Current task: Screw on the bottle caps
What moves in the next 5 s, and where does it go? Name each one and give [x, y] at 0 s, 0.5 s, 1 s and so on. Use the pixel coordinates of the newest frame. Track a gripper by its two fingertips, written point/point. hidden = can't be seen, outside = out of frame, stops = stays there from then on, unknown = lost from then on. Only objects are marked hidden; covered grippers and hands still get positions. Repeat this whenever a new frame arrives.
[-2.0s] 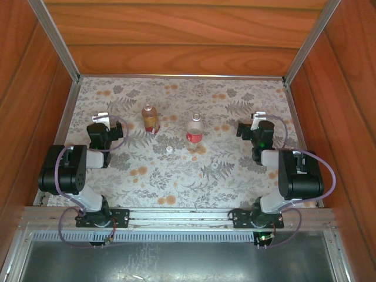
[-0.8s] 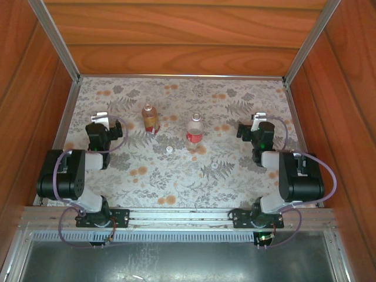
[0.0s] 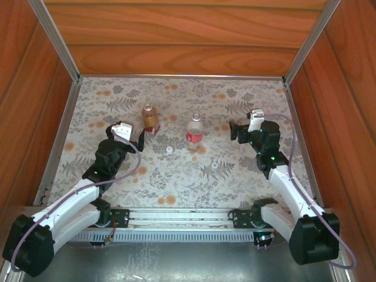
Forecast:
amber tea bottle: [151, 119] [151, 119] [151, 119] [151, 119] [151, 119] [153, 124] [169, 145] [182, 157] [193, 166] stops
robot's left gripper: [121, 121]/[144, 129] [122, 127]/[143, 133] [135, 117]/[154, 123] [142, 112]/[160, 118] [145, 112]/[158, 116] [146, 117]/[159, 122] [166, 136]/[175, 147] [190, 155]/[196, 169] [193, 157]/[199, 171] [189, 157]/[196, 173] [193, 159]/[199, 172]
robot's right gripper: [230, 123]/[250, 120] [216, 138]/[235, 129] [214, 139]/[233, 131] [214, 138]/[234, 130] [214, 138]/[233, 130] [214, 139]/[233, 131] [220, 143]/[239, 143] [218, 155]/[236, 156] [218, 157]/[236, 157] [216, 159]/[234, 159] [213, 160]/[231, 160]

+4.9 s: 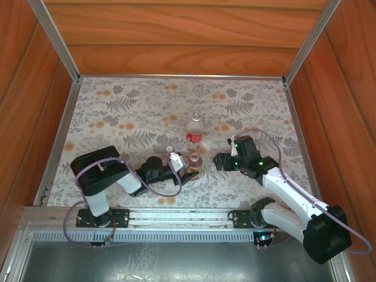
white bottle cap: [214, 166] hidden hidden hidden hidden hidden hidden hidden hidden hidden [244, 140]
robot's right gripper: [214, 160]/[231, 160] [211, 159]/[228, 158] [211, 166]/[223, 164] [211, 165]/[220, 164] [212, 165]/[219, 164] [217, 158]/[224, 157] [211, 147]/[219, 144] [197, 152]/[205, 148] [212, 146]/[223, 143] [235, 130]/[251, 133] [240, 133]/[254, 138]

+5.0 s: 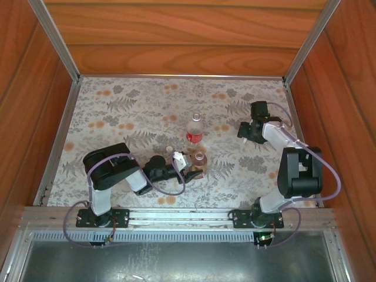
white bottle cap: [244, 140] [244, 140] [244, 140] [230, 139] [225, 140] [226, 141] [227, 141] hidden hidden hidden hidden
robot's right gripper: [240, 133]/[254, 138] [241, 136]/[249, 139] [242, 138]/[245, 139] [227, 134]/[228, 135] [222, 136]/[224, 138] [225, 136]/[233, 142] [224, 136]/[235, 137] [224, 140]/[233, 140] [225, 141]/[231, 141] [223, 140]/[230, 139] [214, 140]/[220, 137]

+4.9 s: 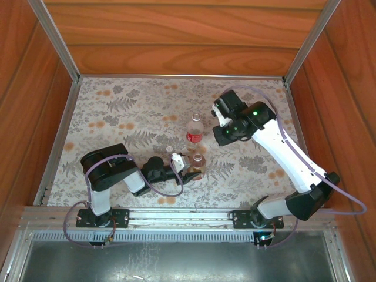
robot's right gripper: [218, 139]/[225, 137] [197, 151]/[204, 147] [195, 156]/[201, 152] [195, 157]/[200, 153] [195, 157]/[201, 153] [195, 157]/[201, 152] [192, 159]/[203, 150] [193, 153]/[203, 147] [195, 154]/[201, 150] [196, 153]/[203, 149] [198, 152]/[203, 149]

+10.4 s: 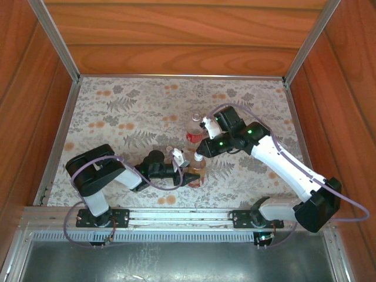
robot's right gripper: [197, 152]/[200, 151] [201, 157]/[203, 156] [200, 150]/[204, 149] [197, 149]/[199, 149] [202, 156]/[204, 156] [198, 148]/[202, 148] [201, 151]/[202, 151] [200, 153]/[210, 149] [201, 163]/[205, 149] [201, 168]/[201, 153] [198, 167]/[198, 156]

